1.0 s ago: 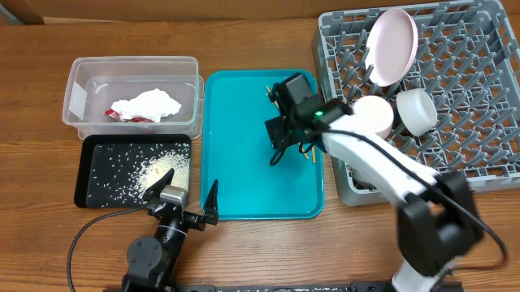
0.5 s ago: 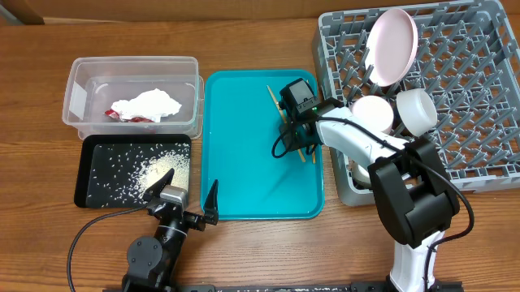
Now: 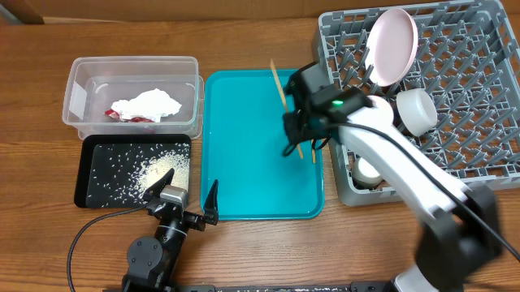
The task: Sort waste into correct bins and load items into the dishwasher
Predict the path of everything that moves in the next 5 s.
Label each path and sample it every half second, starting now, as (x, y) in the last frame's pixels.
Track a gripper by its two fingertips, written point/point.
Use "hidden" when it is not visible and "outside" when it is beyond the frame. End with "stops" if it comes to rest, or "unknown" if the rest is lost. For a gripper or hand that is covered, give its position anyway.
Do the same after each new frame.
wooden chopstick: (287, 109) (336, 60) (342, 63) hidden hidden hidden hidden hidden hidden hidden hidden
wooden chopstick: (311, 122) (311, 122) (311, 122) (311, 122) (311, 122) (303, 130) (337, 56) hidden hidden hidden hidden
robot's right gripper: (296, 126)/(296, 126) (342, 89)/(342, 89) (340, 85)/(350, 84) (297, 108)/(317, 103) (297, 126)/(312, 124) (304, 133)/(304, 133) (337, 56)/(337, 56) (334, 75)/(353, 71) (298, 125)/(342, 96) (368, 177)/(420, 145) (405, 159)/(460, 156)

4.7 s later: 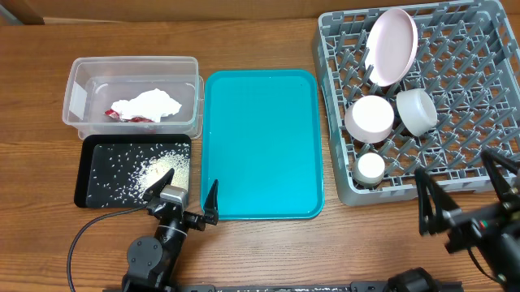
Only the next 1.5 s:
robot's right gripper: (415, 167)/(478, 149) (388, 170)/(436, 166) (377, 168)/(420, 165) (376, 165)/(419, 161)

